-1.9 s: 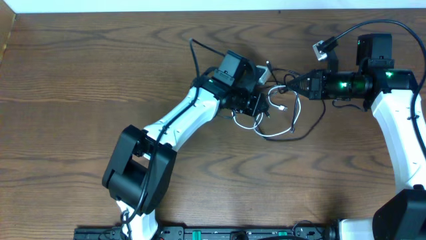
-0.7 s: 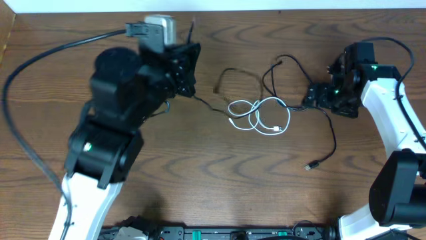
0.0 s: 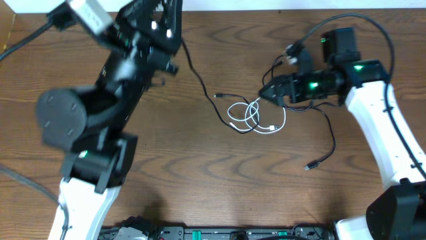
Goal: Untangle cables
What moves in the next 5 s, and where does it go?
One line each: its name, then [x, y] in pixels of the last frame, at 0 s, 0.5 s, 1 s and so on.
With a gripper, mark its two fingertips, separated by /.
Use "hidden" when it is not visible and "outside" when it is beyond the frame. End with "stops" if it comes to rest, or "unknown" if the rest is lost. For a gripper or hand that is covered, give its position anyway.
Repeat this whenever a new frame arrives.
white cable: [256, 115] [256, 115] [256, 115] [262, 114] [267, 113] [272, 109] [271, 105] [270, 101] stops
black cable: [216, 99] [216, 90] [216, 87] [258, 72] [300, 58] [343, 63] [350, 68] [356, 72] hidden hidden [411, 37]
robot's left gripper: outside outside outside [195, 36]/[200, 34] [189, 73]/[203, 70] [191, 75]/[204, 72] [191, 75]/[204, 72] [191, 75]/[204, 72] [191, 75]/[204, 73] [190, 79]/[204, 76] [189, 79]/[205, 76]
robot's right gripper: [260, 93]/[282, 89] [238, 108]/[246, 88] [206, 104]/[207, 95] [258, 55]/[258, 55] outside [362, 15]/[362, 15] [337, 24]/[337, 24] [422, 20]/[422, 20] outside outside outside

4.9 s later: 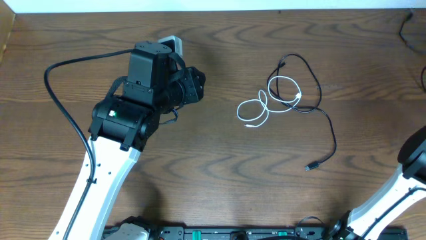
black cable: [411, 37] hidden hidden hidden hidden [417, 55] [417, 55] [417, 55] [417, 55] hidden hidden
robot's left gripper: [189, 79]/[204, 76] [188, 79]/[206, 76] [186, 78]/[206, 78] [178, 77]/[198, 77] [179, 79]/[199, 78] [181, 79]/[200, 78] [181, 79]/[200, 78] [180, 82]/[200, 81] [180, 86]/[199, 85] [214, 96]/[231, 98] [254, 102]/[269, 106]
robot's right gripper: outside [423, 27]/outside [369, 19]/[404, 28] [301, 65]/[333, 62] [290, 85]/[321, 81] [290, 85]/[322, 82] [290, 85]/[322, 82] [292, 80]/[324, 74] [300, 68]/[334, 58] [291, 65]/[314, 63] [314, 69]/[341, 75]

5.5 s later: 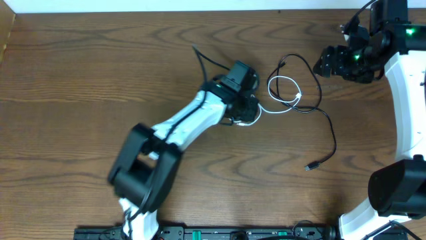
white cable: [269, 103] [242, 99] [225, 112] [202, 108] [198, 111] [196, 109] [206, 123] [236, 92] [188, 107] [124, 128] [149, 123]
black USB cable: [304, 106] [280, 112] [275, 114] [274, 118] [274, 118] [274, 118] [280, 127] [329, 97] [347, 106] [351, 116] [368, 117]
robot's left gripper: [251, 112]/[252, 112] [212, 84]/[214, 84] [206, 78]/[207, 78] [171, 78]/[172, 79] [166, 84]/[167, 84] [160, 82]/[162, 82] [161, 90]/[162, 90] [137, 83]/[138, 83] [99, 86]/[100, 85] [86, 89]/[88, 88] [127, 84]/[129, 84]
robot's right gripper: [314, 70]/[339, 75] [291, 77]/[314, 80] [260, 90]/[276, 91] [246, 94]/[258, 94] [239, 103]/[249, 103] [239, 102]/[246, 102] [256, 93]/[256, 93] [369, 57]/[369, 57] outside outside outside

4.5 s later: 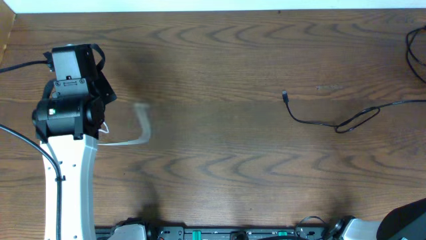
white cable: [124, 128] [149, 123] [173, 118] [190, 116] [192, 118] [194, 118] [195, 118] [201, 110] [210, 97] [220, 83] [238, 79]
black USB cable: [351, 116] [368, 117] [384, 118] [394, 118] [394, 118] [395, 116] [396, 114] [402, 113] [412, 113] [422, 113] [422, 115]
robot's left gripper: [86, 89]/[88, 88] [127, 84]/[129, 84] [176, 85]/[178, 85] [197, 88]/[198, 88] [201, 89]/[202, 89] [201, 89]/[202, 89] [201, 89]/[202, 89] [201, 89]/[202, 89] [202, 86]/[203, 86] [236, 52]/[238, 53] [250, 28]/[251, 28]
robot's right gripper: outside outside outside outside [417, 96]/outside [404, 109]/[414, 116] [416, 118]/[416, 118] outside outside [368, 49]/[384, 65] [289, 54]/[295, 50]

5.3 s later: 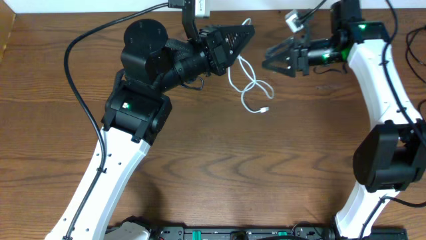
white cable: [249, 77] [235, 84] [238, 83] [299, 65] [346, 57] [377, 63] [408, 69] [409, 71] [410, 73] stops
robot's left gripper: [252, 29]/[253, 29] [243, 46]/[243, 46] [245, 51]/[246, 51] [217, 75]/[230, 74] [198, 81]/[214, 80] [196, 82]/[213, 81] [195, 82]/[213, 80] [186, 81]/[219, 79] stops
robot's right gripper: [262, 65]/[264, 57] [251, 92]/[249, 82] [224, 94]/[224, 94] [295, 46]/[295, 46] [409, 29]/[409, 29] outside outside [394, 29]/[425, 49] [390, 53]/outside [390, 54]/outside [372, 65]/[425, 69]

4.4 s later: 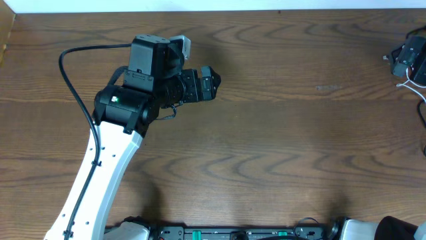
robot's left gripper: [186, 81]/[219, 79] [186, 81]/[219, 79] [186, 81]/[219, 79] [186, 81]/[219, 79] [186, 82]/[219, 79] [186, 81]/[219, 79] [166, 84]/[202, 85] [134, 91]/[172, 92] [120, 129]/[155, 126] [120, 138]/[154, 134] [120, 138]/[154, 134]
robot's right gripper: [390, 53]/outside [374, 59]/outside [342, 106]/[384, 109] [320, 129]/[355, 130] [319, 133]/[353, 135] stops

